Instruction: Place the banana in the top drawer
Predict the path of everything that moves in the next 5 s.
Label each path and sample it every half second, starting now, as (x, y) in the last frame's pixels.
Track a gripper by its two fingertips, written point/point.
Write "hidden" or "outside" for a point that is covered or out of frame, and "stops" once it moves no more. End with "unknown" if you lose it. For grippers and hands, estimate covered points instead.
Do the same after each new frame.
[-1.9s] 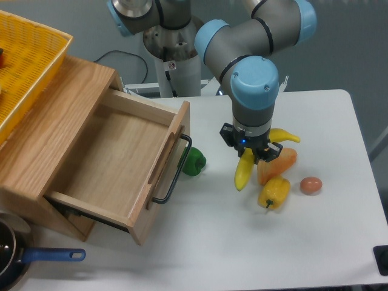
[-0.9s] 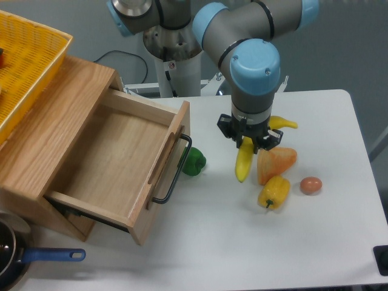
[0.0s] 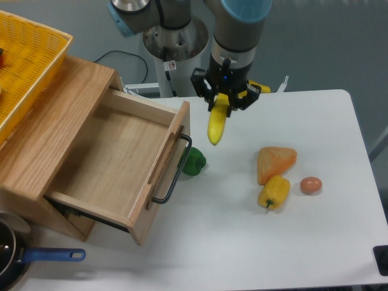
yellow banana: (229, 103) (214, 92) (190, 91) (174, 102) (157, 112) (142, 122) (132, 127) (130, 132) (127, 135) (124, 139) (122, 141)
gripper: (227, 114)/(212, 110) (213, 102)/(198, 98) (189, 103)/(173, 98) (172, 112)/(155, 108) (155, 123)/(138, 120) (142, 136)/(124, 133) (132, 142)/(115, 139) (131, 145)/(114, 143) (128, 150)/(111, 147) (124, 154)/(106, 151) (122, 156)/(104, 153)

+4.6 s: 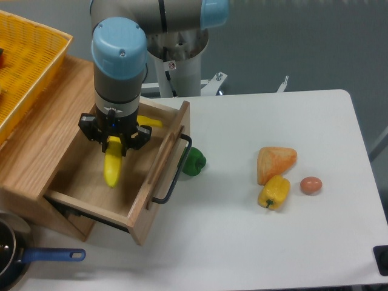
yellow banana: (123, 140) (121, 141) (120, 142) (118, 142) (119, 142) (119, 143) (119, 144) (119, 149) (119, 153) (118, 157) (118, 157)
gripper: (124, 154)/(106, 151) (121, 156)/(103, 153) (121, 157)/(103, 153) (119, 157)/(100, 153) (120, 157)/(101, 153) (120, 158)/(101, 154) (121, 158)/(101, 154) (125, 157)/(96, 151) (141, 154)/(102, 147) (151, 142)/(112, 134) (177, 130)/(137, 120)

